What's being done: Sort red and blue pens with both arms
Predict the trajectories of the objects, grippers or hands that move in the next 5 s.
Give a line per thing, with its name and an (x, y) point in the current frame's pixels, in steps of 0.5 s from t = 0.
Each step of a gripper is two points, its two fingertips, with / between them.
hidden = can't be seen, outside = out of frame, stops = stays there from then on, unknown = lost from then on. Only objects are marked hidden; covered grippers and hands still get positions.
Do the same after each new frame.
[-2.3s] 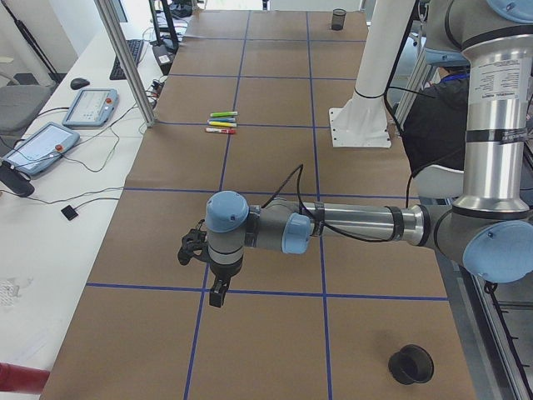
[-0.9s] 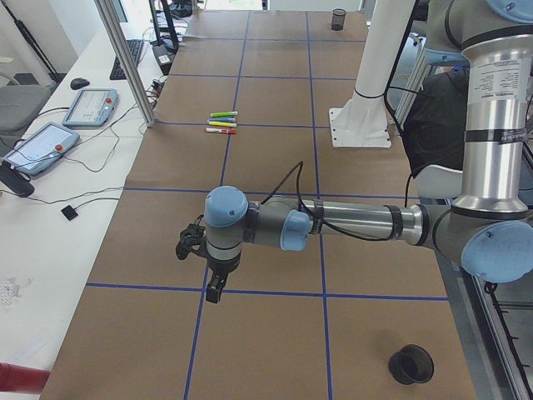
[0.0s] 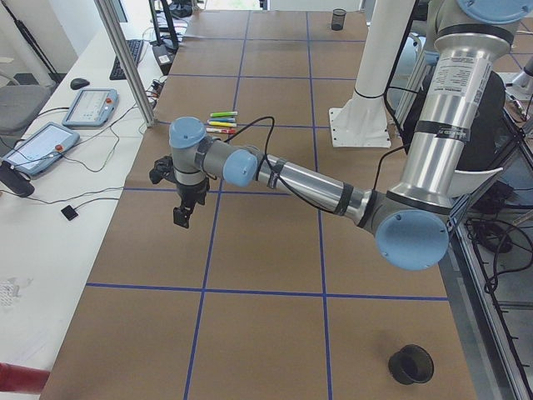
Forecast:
left gripper: (180, 227)/(182, 223) (191, 190)/(193, 186) (201, 153)/(203, 150) (210, 129)/(212, 125) (215, 133)/(216, 129) (218, 136)/(219, 131) (221, 135)/(222, 131) stops

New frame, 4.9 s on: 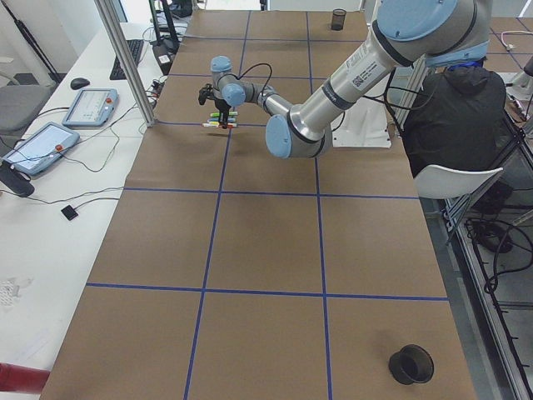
white marker with red cap: (218, 126) (215, 138) (212, 150) (214, 184) (217, 223) (223, 252) (231, 263) (233, 263) stops
left gripper: (224, 128)/(225, 125) (222, 140)/(223, 136) (219, 151)/(220, 147) (221, 187)/(222, 182) (223, 226)/(224, 221) (228, 256)/(229, 251) (235, 268)/(236, 263) (237, 269)/(238, 263) stops
right gripper: outside outside outside outside outside (233, 47)/(233, 44) (223, 67)/(224, 65) (224, 88)/(225, 85) (225, 108)/(225, 105) (226, 117)/(226, 114) (227, 119)/(228, 115)

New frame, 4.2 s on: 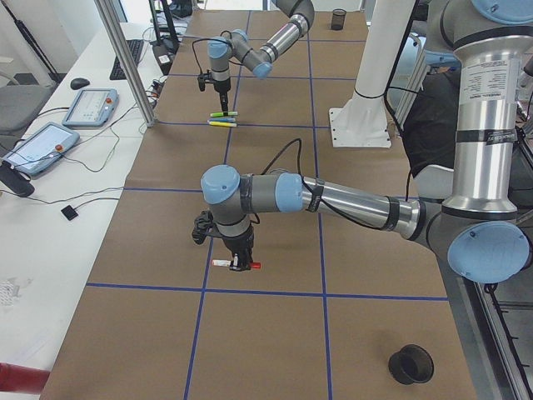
blue pen: (222, 120) (222, 120) (222, 120) (222, 120) (222, 120) (222, 120) (221, 120) (220, 119) (221, 108) (226, 83) (234, 57)
right gripper: (225, 116)/(226, 112) (226, 118)/(227, 114) (227, 120)/(228, 116) (228, 121)/(229, 118) (229, 121)/(230, 118) (230, 121)/(230, 118) (231, 122)/(231, 118) (230, 121)/(230, 118) (232, 110)/(232, 107) (236, 85)/(236, 82) (244, 59)/(244, 55)

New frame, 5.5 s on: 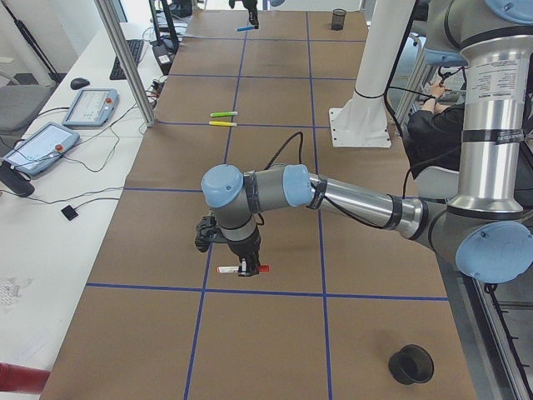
white marker with red cap: (243, 269) (281, 285) (319, 301) (356, 317) hidden hidden hidden hidden hidden hidden hidden
blue pen: (247, 28) (263, 20) (279, 13) (295, 5) (297, 2) stops
left gripper: (249, 275)/(250, 269) (291, 295)/(291, 289) (334, 314)/(333, 308) (376, 334)/(374, 328) (413, 344)/(410, 339) (441, 356)/(439, 351) (458, 370)/(456, 364) (461, 379)/(459, 373) (461, 388)/(459, 382) (463, 391)/(461, 385) (458, 395)/(457, 389)
right gripper: (256, 28)/(256, 26) (271, 20)/(271, 17) (287, 11)/(286, 8) (302, 3)/(301, 0) outside outside outside outside outside outside outside

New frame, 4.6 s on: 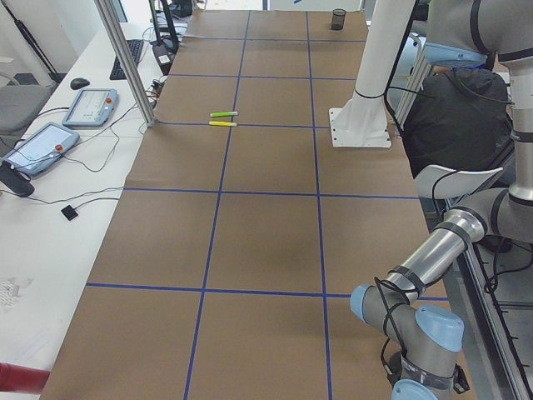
blue pen: (299, 1) (299, 1) (299, 1) (307, 1) (316, 1) (326, 1) (331, 0) (335, 0) (338, 2) (340, 3) (342, 6)
left gripper: (463, 392)/(461, 385) (457, 396)/(456, 390) (451, 398)/(451, 395) (428, 398)/(428, 394) (400, 398)/(400, 393) (373, 398)/(373, 391) (369, 385)/(368, 378) (369, 373)/(368, 365) (370, 370)/(369, 362) (371, 366)/(370, 360) (372, 364)/(371, 358)

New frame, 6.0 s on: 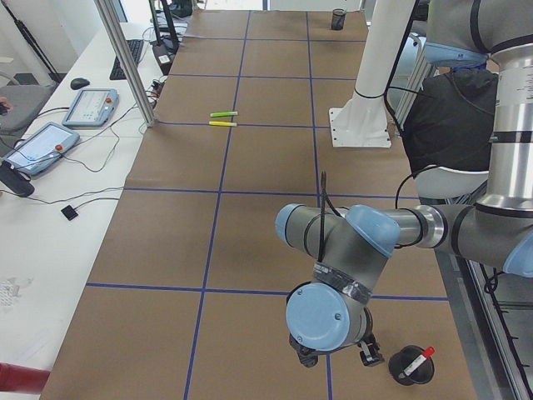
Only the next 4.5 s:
left gripper: (374, 365)/(373, 358) (342, 355)/(341, 348) (310, 345)/(309, 337) (274, 329)/(274, 322) (228, 299)/(230, 293) (216, 303)/(218, 298) (205, 309)/(207, 304) (198, 311)/(199, 306) (199, 299)/(201, 294) (200, 291)/(202, 286)

